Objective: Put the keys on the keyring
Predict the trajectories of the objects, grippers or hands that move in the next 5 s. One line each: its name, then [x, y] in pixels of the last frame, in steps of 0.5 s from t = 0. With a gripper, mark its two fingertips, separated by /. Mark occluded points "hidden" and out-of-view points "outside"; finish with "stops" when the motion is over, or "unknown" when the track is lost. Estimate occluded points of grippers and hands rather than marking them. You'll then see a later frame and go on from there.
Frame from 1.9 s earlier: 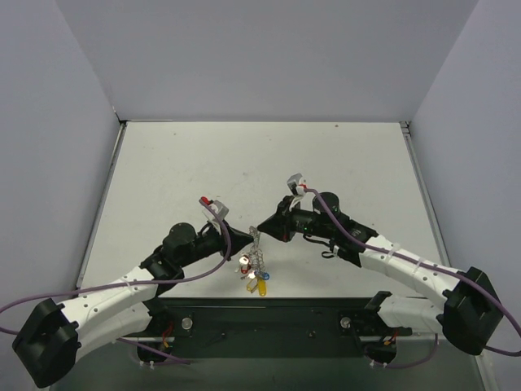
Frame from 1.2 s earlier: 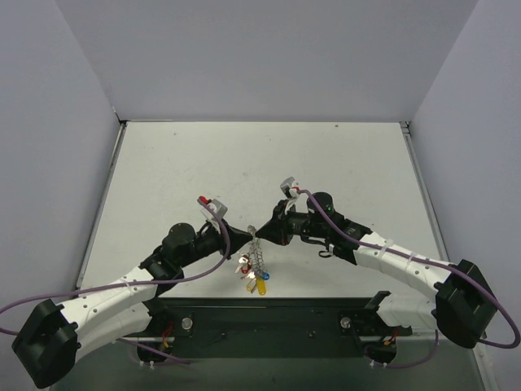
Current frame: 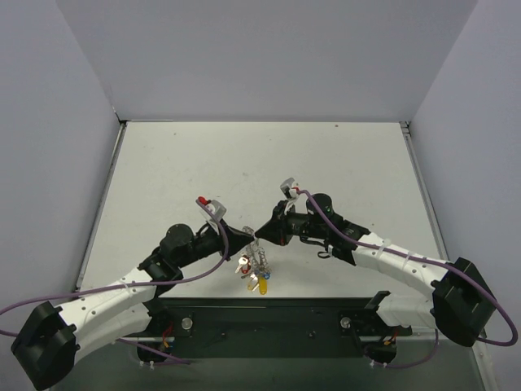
robot's right gripper: [256, 233]/[257, 231] [257, 234]/[258, 232] [257, 234]/[259, 232] [257, 234]/[258, 233] [255, 235]/[256, 233] [255, 238]/[256, 236] [259, 243]/[261, 234] [263, 241]/[266, 229] [261, 232]/[263, 225] [260, 235]/[260, 229] [261, 238]/[262, 230]

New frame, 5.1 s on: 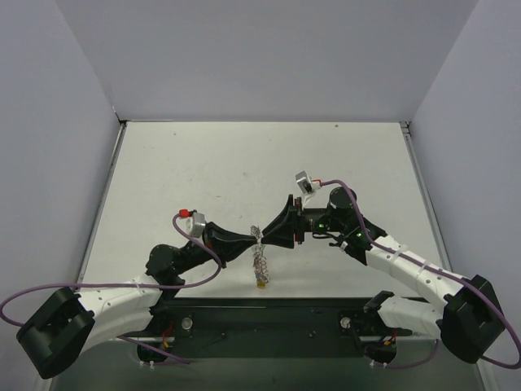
large metal keyring with tagged keys: [259, 256] [259, 256] [259, 257] [258, 263] [265, 259] [272, 270] [269, 272] [267, 274] [269, 275] [266, 275] [268, 270]
robot's left gripper: [256, 238]/[256, 238] [256, 238]/[256, 238] [256, 238]/[256, 238] [255, 231]/[257, 239] [263, 218]/[266, 234] [260, 252]/[259, 265] [263, 253]/[262, 263] [268, 252]/[268, 262] [271, 260]/[271, 260] [271, 257]/[271, 257] [271, 253]/[271, 253]
robot's right gripper: [261, 239]/[262, 231] [260, 241]/[261, 234] [259, 241]/[259, 239] [261, 245]/[261, 242] [268, 243]/[269, 241] [273, 252]/[273, 249] [270, 259]/[269, 256] [270, 259]/[269, 256] [271, 260]/[270, 257] [271, 262]/[270, 255] [268, 253]/[269, 236]

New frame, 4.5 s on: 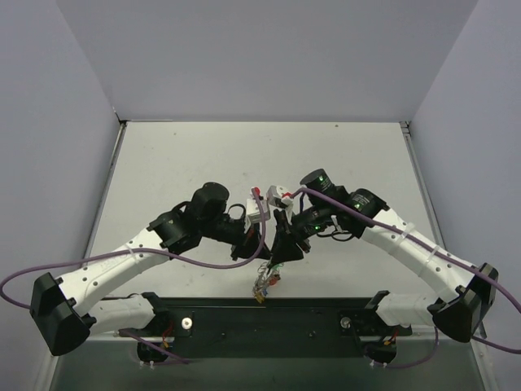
large metal keyring with tagged keys: [266, 275] [268, 270] [269, 262] [267, 250] [266, 245] [267, 245] [265, 246] [262, 247] [259, 248] [263, 248] [267, 248]
green-tagged key: [276, 267] hidden hidden hidden hidden hidden hidden hidden [267, 247] [268, 245] [270, 243]
robot's left gripper: [271, 257]/[271, 257] [271, 254]/[271, 254] [268, 247]/[268, 247] [266, 234]/[266, 234] [264, 229]/[264, 229] [264, 228]/[264, 228] [264, 230]/[264, 230] [262, 231]/[262, 231] [265, 233]/[265, 233] stops
robot's right gripper: [271, 262]/[270, 254] [267, 250]/[269, 232] [270, 225]/[281, 211] [269, 227]/[277, 215] [268, 229]/[274, 220] [270, 230]/[271, 228] [269, 232]/[270, 230] [268, 234]/[269, 232] [266, 238]/[267, 236] [275, 239]/[277, 229] [277, 236]/[278, 223]

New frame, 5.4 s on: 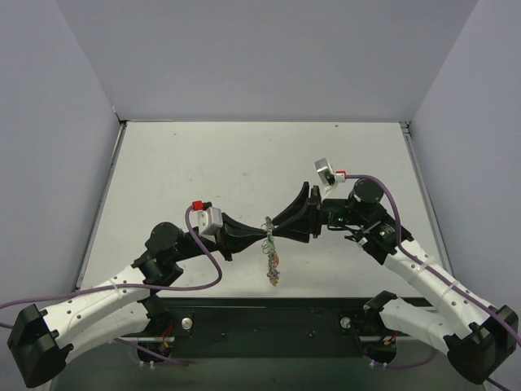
large metal keyring with tagged keys: [270, 250] [274, 249] [264, 249] [262, 252] [269, 259] [273, 262] [274, 264] [279, 268] [280, 271] [277, 264] [281, 257]
green-tagged key: [271, 247] [278, 249] [273, 247] [272, 248] [272, 250] [277, 255] [282, 260] [284, 261] [283, 262] [283, 257] [287, 249]
robot's left gripper: [267, 232]/[267, 232] [268, 233]/[268, 233] [269, 234]/[269, 234] [267, 235]/[267, 235] [259, 221]/[264, 235] [261, 213]/[266, 234] [270, 239]/[269, 253] [276, 244]/[274, 253] [280, 250]/[280, 254] [282, 249]/[282, 249] [281, 241]/[281, 241]
robot's right gripper: [272, 231]/[272, 221] [269, 240]/[269, 230] [269, 235]/[269, 232] [270, 235]/[270, 232] [272, 241]/[273, 238] [277, 240]/[277, 237] [281, 251]/[280, 248] [281, 252]/[280, 249] [281, 253]/[280, 250] [283, 254]/[283, 248] [287, 242]/[291, 221]

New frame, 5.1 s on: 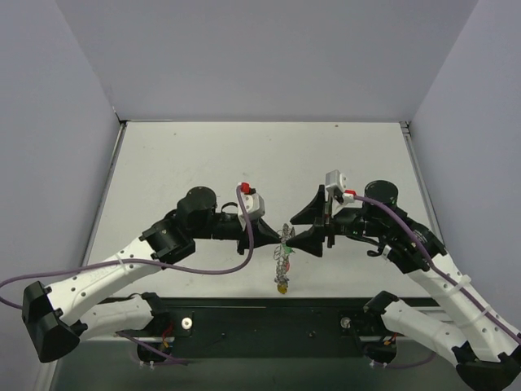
large metal keyring with tagged keys: [283, 257] [278, 251] [278, 249] [280, 249] [276, 249] [272, 247] [272, 248] [274, 249] [276, 250] [281, 252] [275, 249]
robot's right gripper: [286, 241]/[290, 220] [283, 236]/[286, 221] [281, 236]/[284, 224] [281, 235]/[282, 231] [280, 236]/[280, 233] [278, 238]/[278, 233] [287, 244]/[290, 223] [286, 241]/[288, 223] [282, 233]/[283, 230] [281, 233]/[281, 229] [287, 237]/[288, 225]

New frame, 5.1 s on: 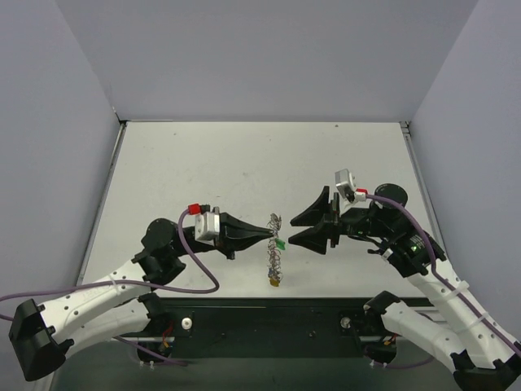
large metal keyring with tagged keys: [274, 248] [272, 251] [275, 249] [272, 248] [269, 248] [266, 249] [264, 248] [274, 243] [277, 237] [279, 198] [281, 148]
green-tagged key: [280, 244] [278, 244] [281, 244] [280, 243] [278, 243] [276, 243] [275, 243] [282, 237] [282, 228] [278, 190] [276, 141]
robot's left gripper: [273, 232]/[273, 232] [272, 232]/[272, 232] [274, 232]/[274, 232] [274, 231]/[274, 231] [278, 230]/[278, 230] [281, 231]/[281, 231] [284, 230]/[284, 230] [272, 229]/[272, 229] [277, 217]/[277, 217] [273, 182]/[273, 182] [265, 133]/[265, 133]
robot's right gripper: [289, 238]/[290, 222] [285, 240]/[285, 222] [279, 243]/[279, 228] [279, 241]/[279, 237] [276, 241]/[277, 237] [275, 242]/[275, 238] [275, 241]/[275, 237] [283, 244]/[287, 225] [286, 235]/[299, 214] [294, 218]/[316, 203] [299, 219]/[322, 205]

